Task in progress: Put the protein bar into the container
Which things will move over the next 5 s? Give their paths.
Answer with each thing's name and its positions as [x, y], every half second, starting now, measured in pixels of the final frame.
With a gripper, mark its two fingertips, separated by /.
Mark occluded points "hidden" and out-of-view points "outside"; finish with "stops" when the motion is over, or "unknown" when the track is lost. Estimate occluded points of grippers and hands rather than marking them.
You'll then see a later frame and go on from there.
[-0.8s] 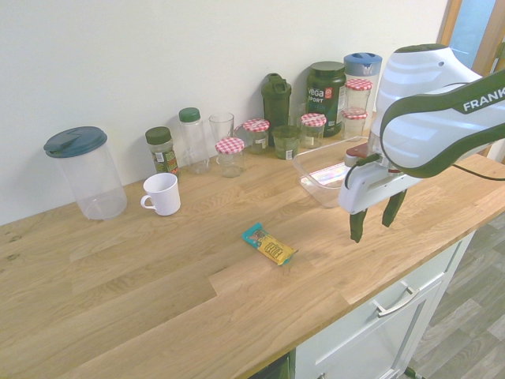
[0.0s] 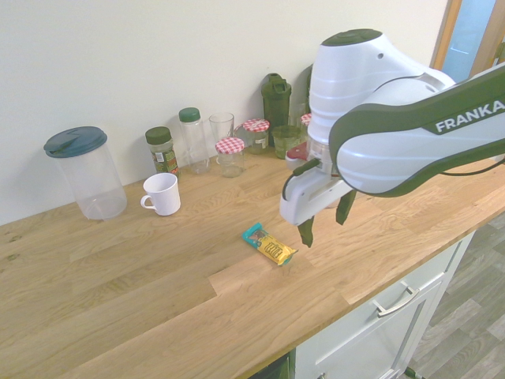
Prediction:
yellow and teal protein bar: [269, 244] [269, 244] [269, 244] [269, 244] [270, 244] [271, 243] [281, 217] [315, 171] [373, 134] [368, 145] [363, 155]
robot gripper: [308, 246]/[340, 223] [282, 251]/[312, 227] [263, 255]/[292, 231] [255, 257]/[284, 234] [253, 256]/[277, 235] [259, 250]/[274, 236] [269, 221]/[282, 210] [301, 173]/[315, 164] [360, 136]/[373, 129] [356, 147]/[368, 140] [352, 158]/[363, 151]

